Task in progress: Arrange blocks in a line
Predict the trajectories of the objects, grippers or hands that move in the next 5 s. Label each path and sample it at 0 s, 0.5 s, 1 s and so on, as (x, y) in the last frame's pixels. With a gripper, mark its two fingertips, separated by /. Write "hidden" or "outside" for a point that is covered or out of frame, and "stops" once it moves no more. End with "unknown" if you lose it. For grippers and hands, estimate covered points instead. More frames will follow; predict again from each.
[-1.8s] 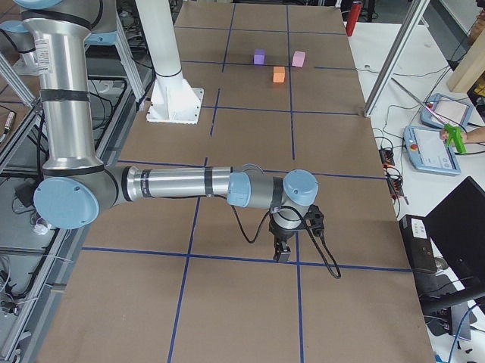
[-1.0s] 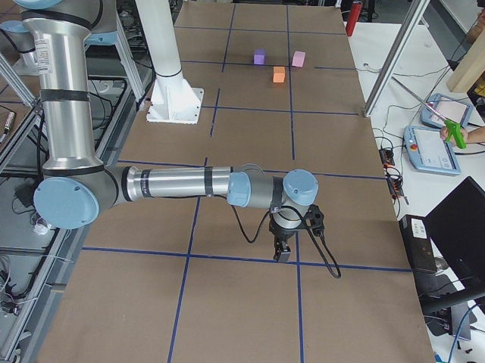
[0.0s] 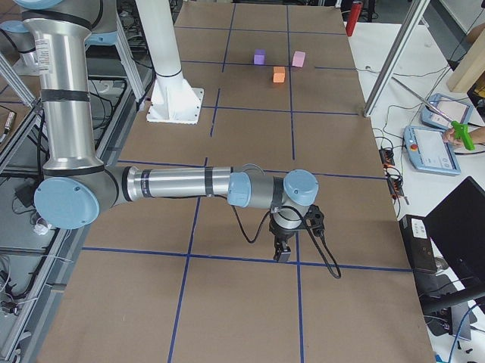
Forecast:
robot's left gripper: outside (282, 12)/(281, 19) (277, 36)/(278, 43) (276, 53)/(275, 61) (278, 64)/(278, 72) (281, 65)/(281, 74) (280, 66)/(280, 75) (278, 68)/(278, 77) (275, 70)/(275, 79) stops

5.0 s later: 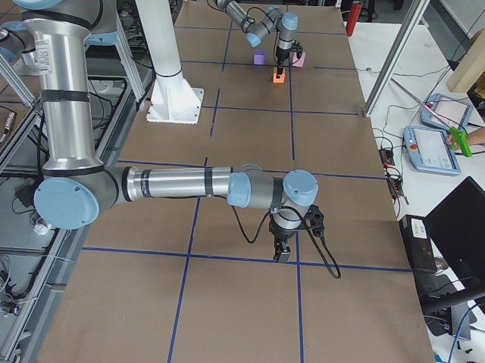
orange block: (279, 75) (282, 56) (285, 38) (287, 25) (287, 29) (287, 32) (284, 41) (281, 49) (282, 51) stops
robot's left gripper: (275, 74)/(275, 81) (280, 66)/(280, 71) (280, 40)/(280, 45) (284, 18)/(283, 24) (283, 15)/(282, 20) (283, 27)/(283, 32) (280, 42)/(279, 46) (277, 49)/(276, 54) (278, 52)/(277, 56) stops

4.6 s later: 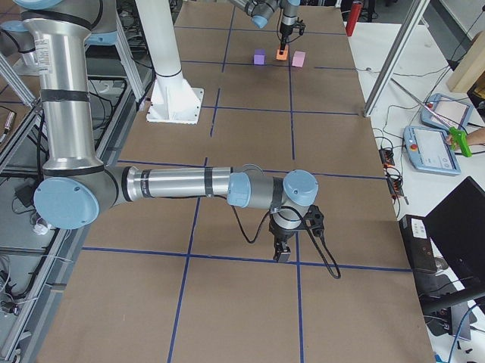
robot's left gripper: (278, 53)/(278, 57) (277, 55)/(277, 59) (277, 56)/(276, 60) (276, 56)/(275, 61) (276, 54)/(275, 61) (278, 52)/(276, 60) (286, 37)/(285, 45) (291, 6)/(289, 14) outside outside outside

